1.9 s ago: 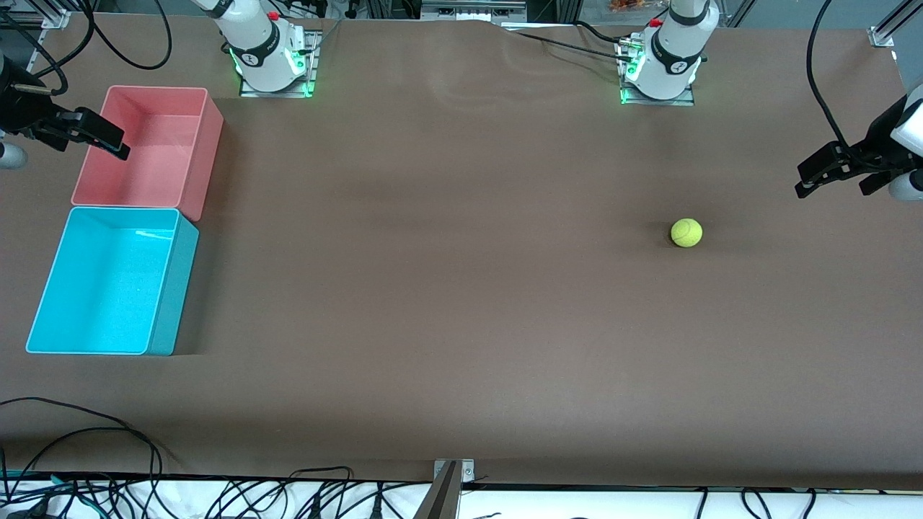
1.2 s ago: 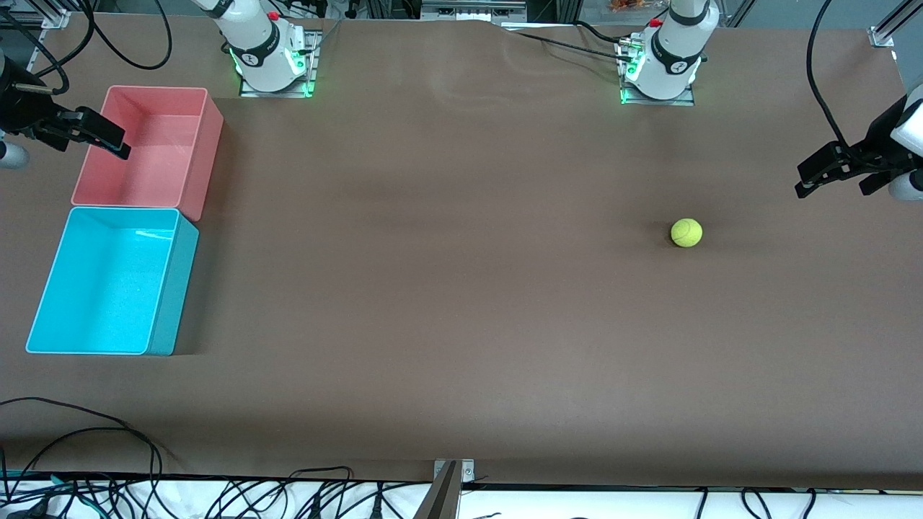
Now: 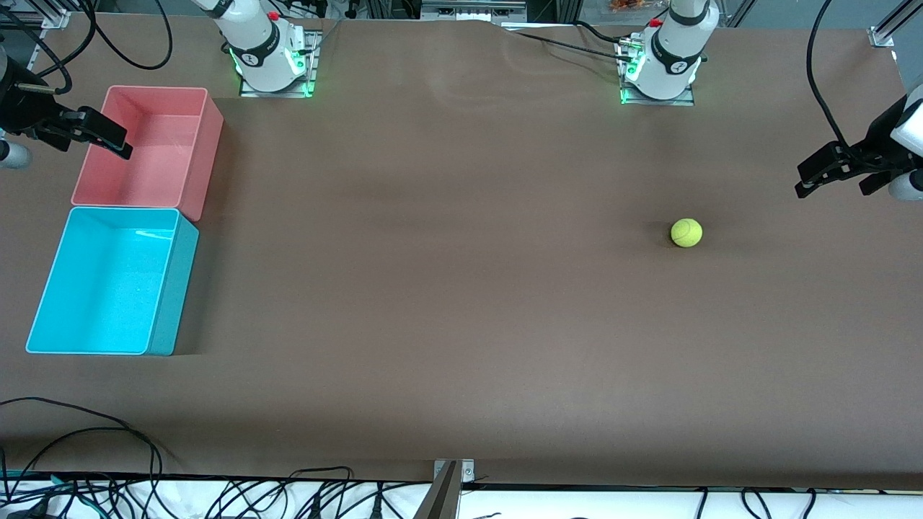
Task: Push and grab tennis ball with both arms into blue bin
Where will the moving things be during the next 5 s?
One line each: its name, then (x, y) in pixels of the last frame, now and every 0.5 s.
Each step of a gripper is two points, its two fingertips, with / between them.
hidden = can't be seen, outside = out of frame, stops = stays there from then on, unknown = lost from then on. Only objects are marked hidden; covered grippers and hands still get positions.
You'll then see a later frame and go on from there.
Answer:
robot's left gripper: (800, 192)/(860, 189) (800, 192)/(860, 190) (799, 193)/(859, 190) (798, 193)/(858, 191) (797, 193)/(857, 191) (797, 197)/(856, 194) (802, 193)/(821, 187) (795, 199)/(796, 198) (759, 226)/(759, 226) (745, 244)/(745, 243) (730, 239)/(730, 239)

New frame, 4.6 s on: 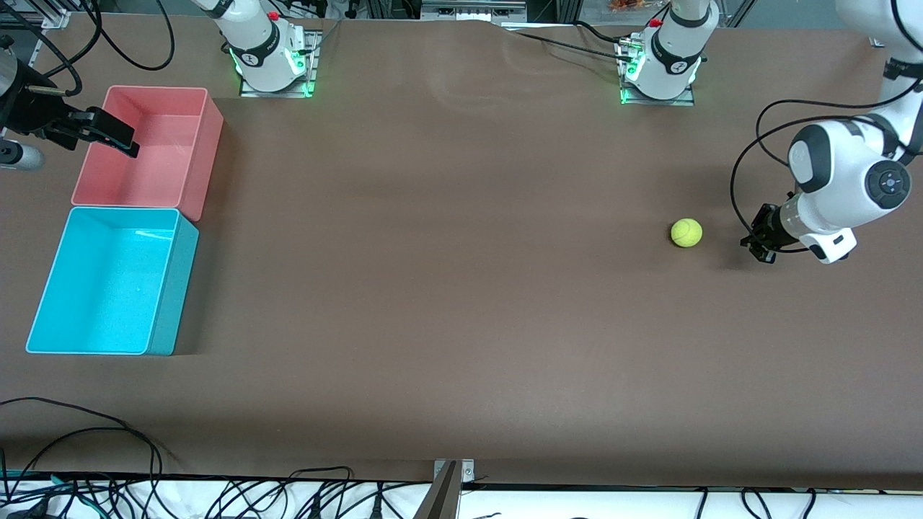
yellow-green tennis ball: (687, 232) (687, 232) (687, 232) (678, 233) (636, 236) (586, 236) (530, 227) (489, 214) (464, 202) (452, 193) (448, 190)
robot's left gripper: (743, 245)/(743, 245) (729, 238)/(729, 237) (733, 232)/(733, 231) (758, 227)/(758, 227) (683, 229)/(683, 228) (731, 234)/(731, 234) (780, 248)/(781, 248) (828, 247)/(828, 247) (827, 235)/(844, 229) (823, 232)/(880, 224) (825, 227)/(886, 228)
robot's right gripper: (77, 145)/(134, 152) (77, 145)/(134, 152) (77, 145)/(134, 152) (78, 144)/(134, 151) (80, 144)/(137, 151) (84, 144)/(141, 150) (84, 144)/(141, 150) (83, 144)/(140, 150) (83, 143)/(140, 149) (86, 139)/(143, 145) (172, 151)/(225, 147)

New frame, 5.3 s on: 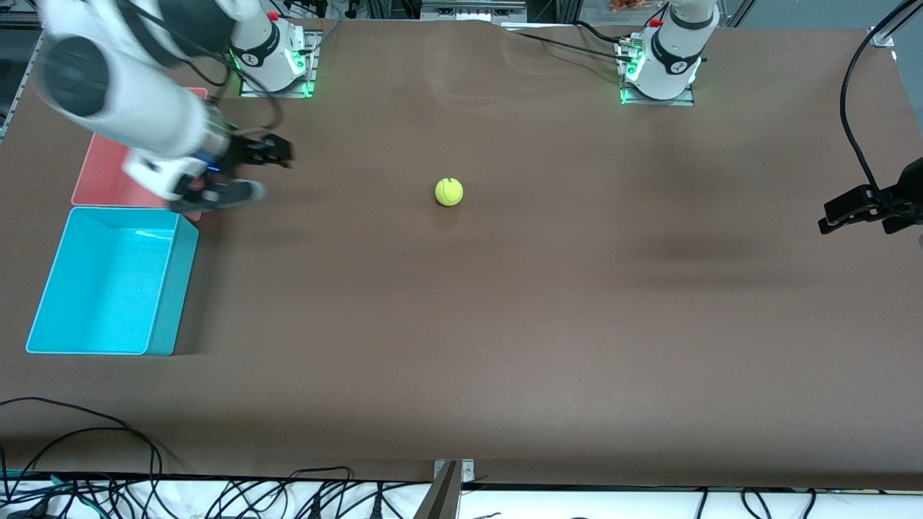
yellow-green tennis ball: (448, 190) (448, 190) (448, 190) (448, 190) (448, 190) (448, 190) (440, 193) (389, 207) (274, 227) (157, 232) (137, 238)
robot's right gripper: (235, 172)/(284, 163) (338, 189)/(382, 182) (398, 190)/(439, 190) (422, 191)/(459, 193) (428, 194)/(464, 196) (435, 191)/(460, 193) (425, 195)/(450, 196) (374, 205)/(402, 201) (256, 226)/(288, 217) (131, 235)/(163, 225) (121, 245)/(150, 236)

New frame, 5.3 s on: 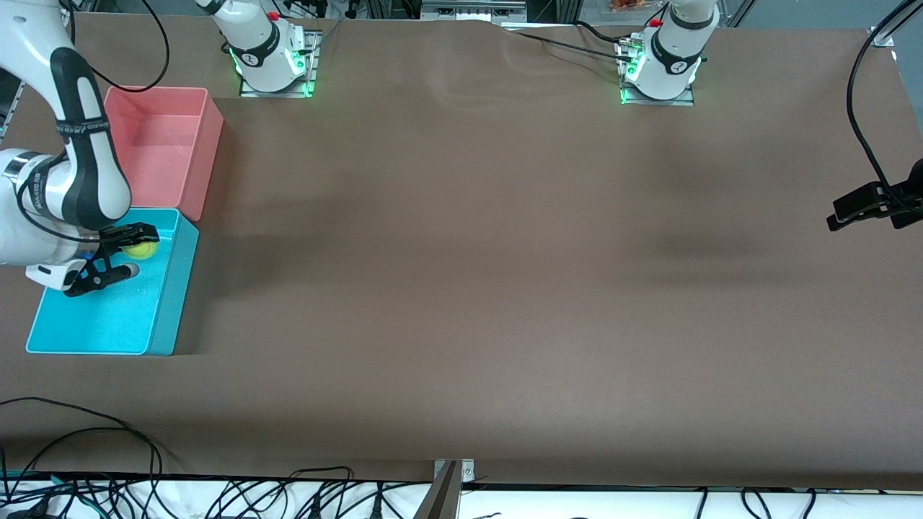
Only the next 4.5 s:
yellow-green tennis ball: (140, 242) (153, 241) (159, 240) stops
robot's right gripper: (128, 247)/(154, 238) (146, 245)/(168, 236) (140, 246)/(169, 233) (114, 255)/(146, 241) (51, 243)/(88, 225) (65, 228)/(113, 211) (53, 213)/(108, 205) (81, 152)/(134, 157) (71, 149)/(128, 152) (71, 152)/(128, 154)

